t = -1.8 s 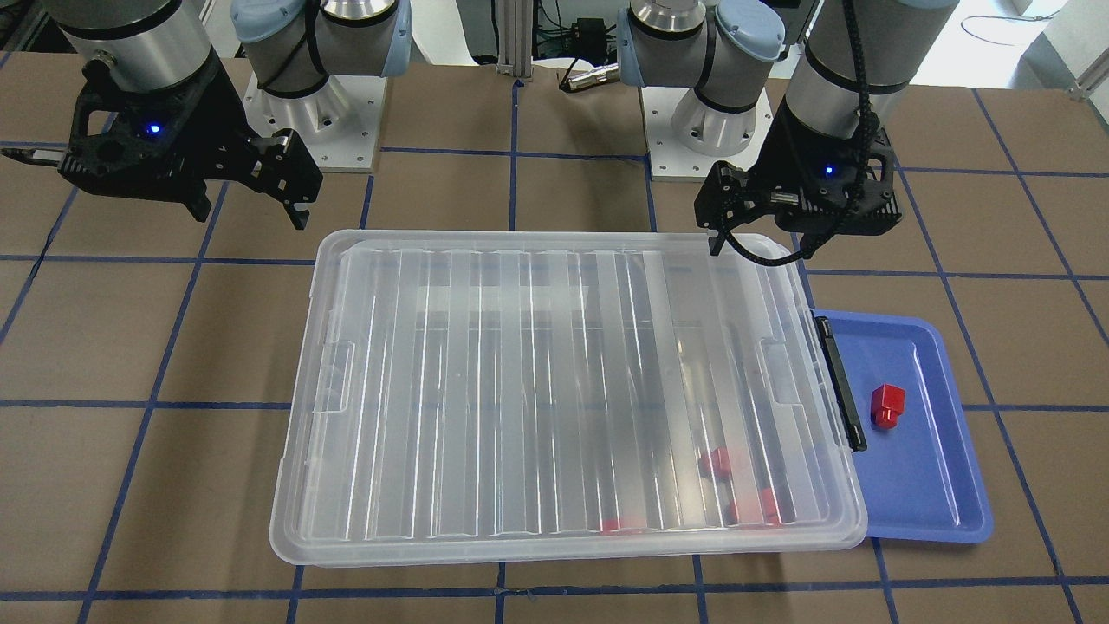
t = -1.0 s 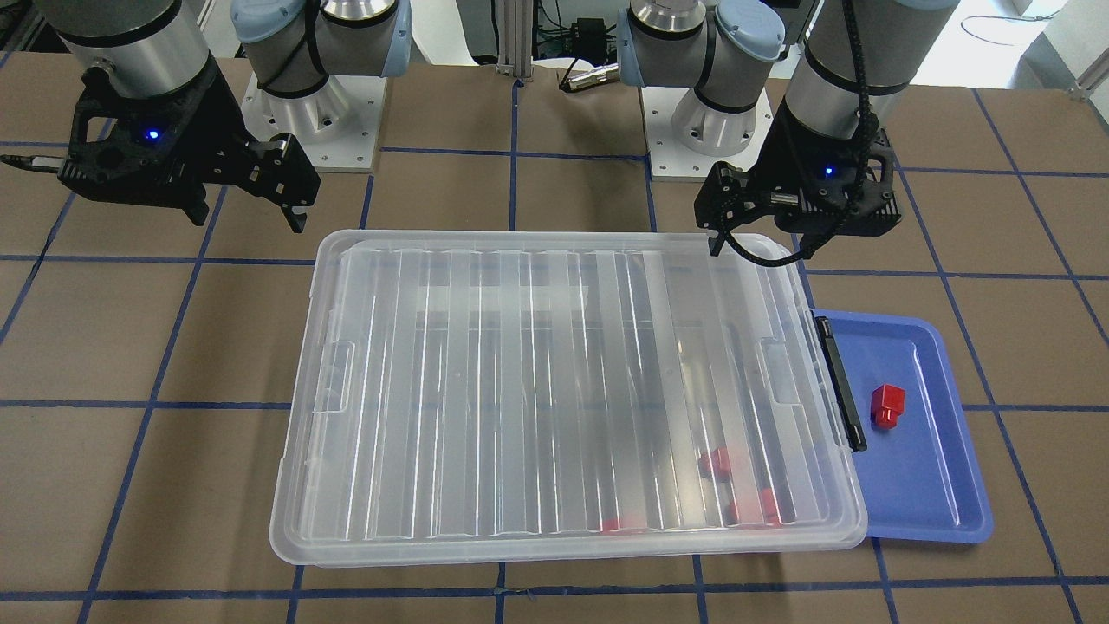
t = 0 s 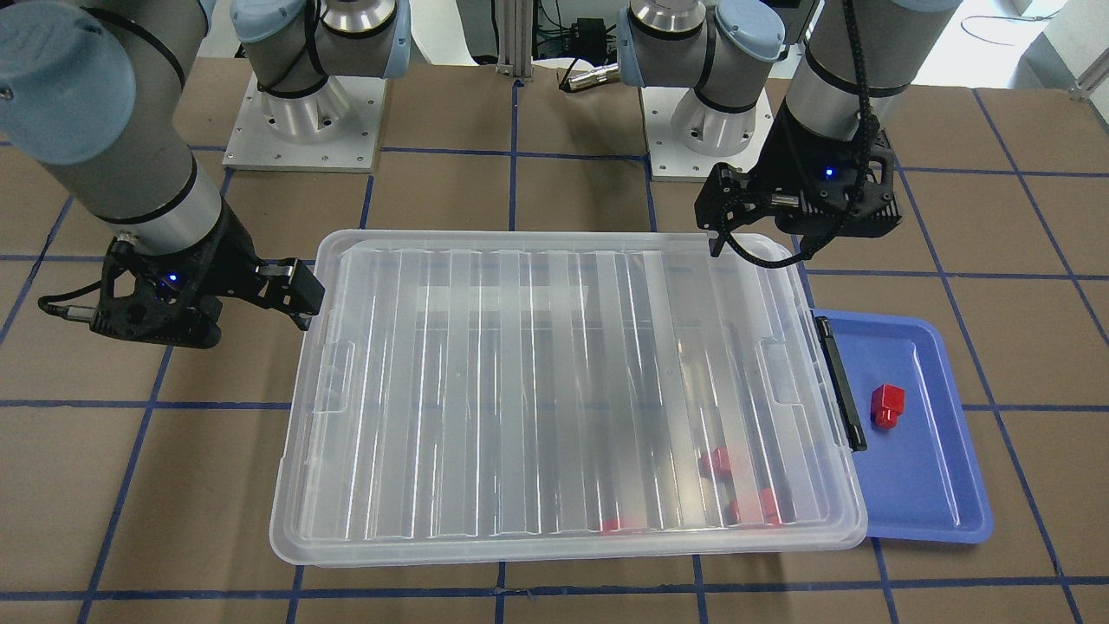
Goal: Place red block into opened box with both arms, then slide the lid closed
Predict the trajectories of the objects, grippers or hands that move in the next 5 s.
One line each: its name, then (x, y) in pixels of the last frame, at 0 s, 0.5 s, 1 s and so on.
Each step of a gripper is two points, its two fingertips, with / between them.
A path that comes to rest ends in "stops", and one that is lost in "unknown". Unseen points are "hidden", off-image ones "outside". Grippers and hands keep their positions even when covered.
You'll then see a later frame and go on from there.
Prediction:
clear plastic lid: (563, 390) (563, 390) (558, 390) (542, 391) (521, 392) (461, 393) (427, 392) (393, 391) (358, 390) stops
robot's left gripper: (798, 256)/(715, 253) (798, 256)/(716, 254) (798, 257)/(716, 254) (797, 257)/(715, 254) (797, 257)/(715, 254) (799, 256)/(717, 254) (852, 269)/(771, 263) (950, 311)/(875, 299) (972, 377)/(903, 359) (952, 410)/(888, 390) (929, 419)/(869, 400)
robot's right gripper: (305, 319)/(223, 310) (321, 338)/(246, 328) (326, 340)/(253, 331) (304, 352)/(229, 342) (273, 358)/(198, 344) (221, 361)/(147, 342) (188, 359)/(111, 342) (147, 357)/(66, 343) (114, 350)/(30, 338) (103, 345)/(17, 333) (121, 301)/(26, 293)

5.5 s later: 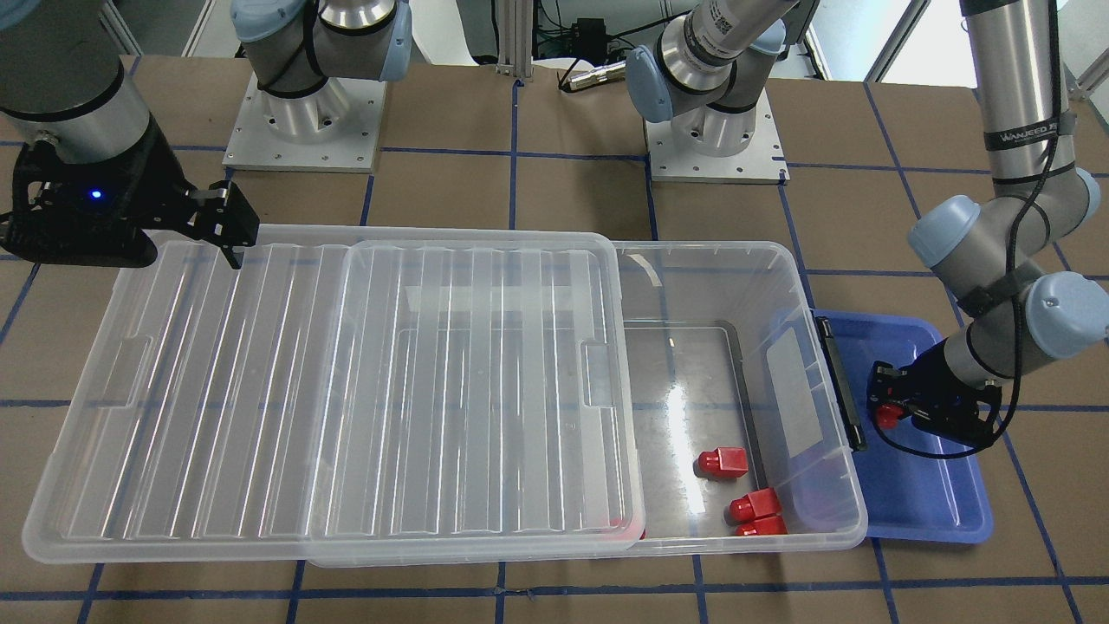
red block: (887, 409) (888, 394) (888, 380) (889, 365) (779, 360) (719, 359) (703, 359) (692, 361) stops
robot's left gripper: (902, 413)/(863, 401) (911, 406)/(889, 400) (933, 378)/(907, 372) (835, 358)/(807, 353) (755, 361)/(729, 358) (719, 362)/(696, 361) (705, 361)/(683, 360) (706, 365)/(679, 364) (736, 368)/(677, 365) (769, 332)/(697, 328) (801, 277)/(720, 273)
robot's right gripper: (233, 264)/(138, 259) (247, 233)/(152, 229) (243, 229)/(147, 224) (241, 226)/(144, 220) (239, 222)/(142, 216) (240, 219)/(143, 212) (240, 221)/(143, 214) (220, 230)/(124, 222) (168, 243)/(78, 228) (134, 262)/(45, 247) (74, 311)/outside

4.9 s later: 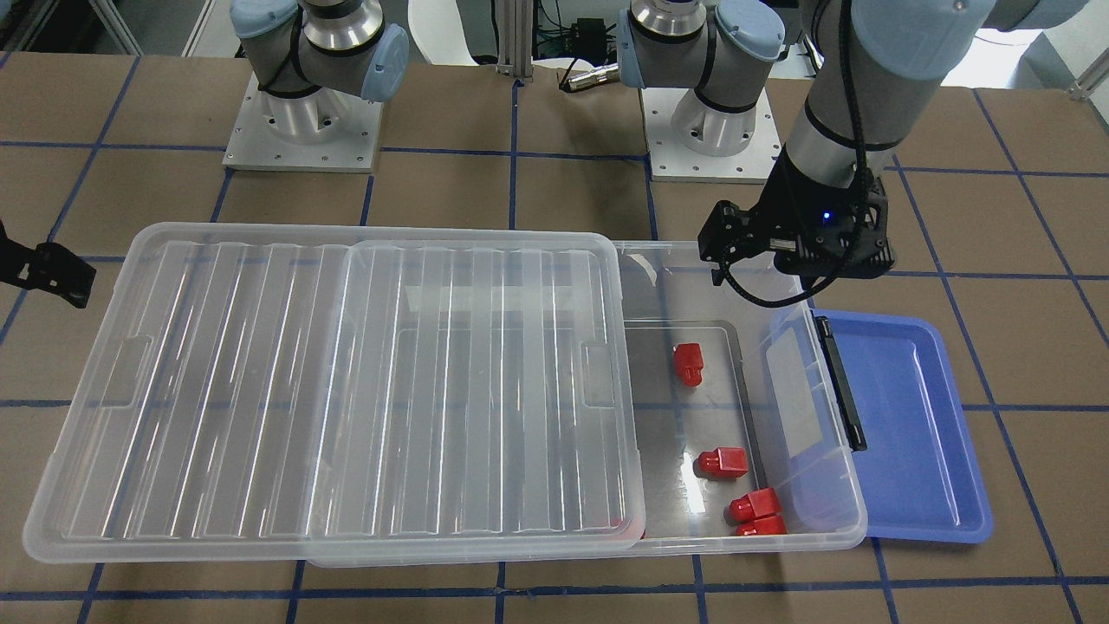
clear plastic lid: (355, 390) (355, 390) (355, 390) (356, 390) (360, 390) (372, 390) (405, 390) (438, 390) (482, 390) (522, 390) (541, 389)
robot's left gripper: (796, 289)/(716, 285) (803, 264)/(722, 260) (805, 260)/(723, 256) (802, 247)/(721, 243) stops
robot's right gripper: (89, 294)/outside (67, 332)/outside (78, 339)/outside (89, 339)/(1, 334) (99, 338)/(13, 334) (110, 336)/(24, 333) (143, 338)/(59, 339) (180, 340)/(96, 342) (230, 340)/(148, 339) (266, 338)/(186, 336) (292, 336)/(213, 335)

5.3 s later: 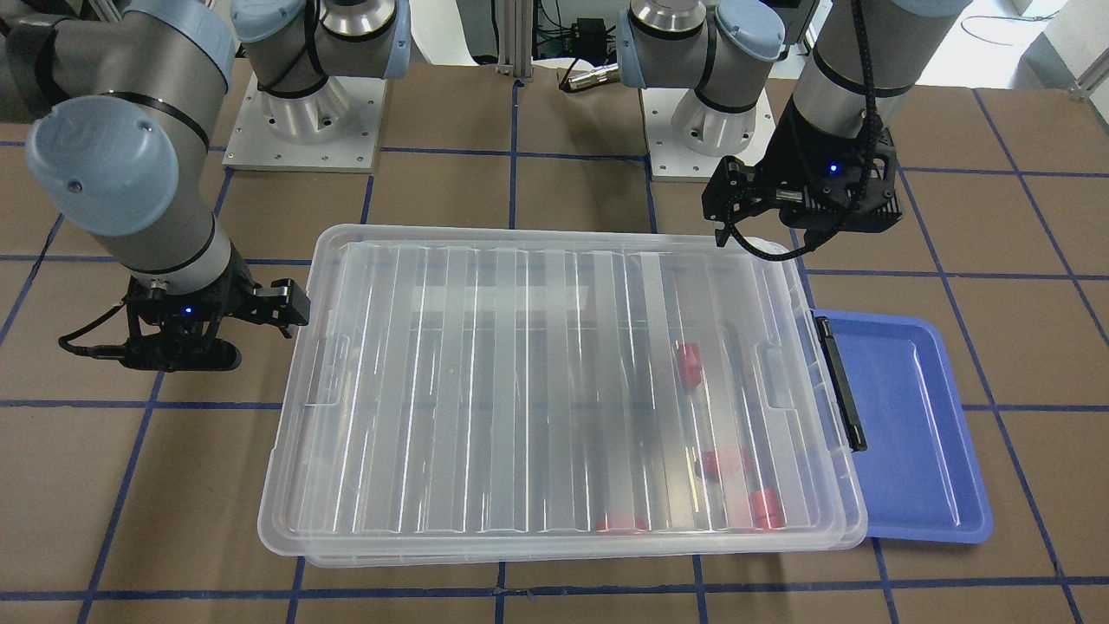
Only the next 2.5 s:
robot's right gripper: (289, 332)/(208, 330) (286, 283)/(199, 281) (294, 236)/(209, 228) (300, 226)/(216, 217) stops

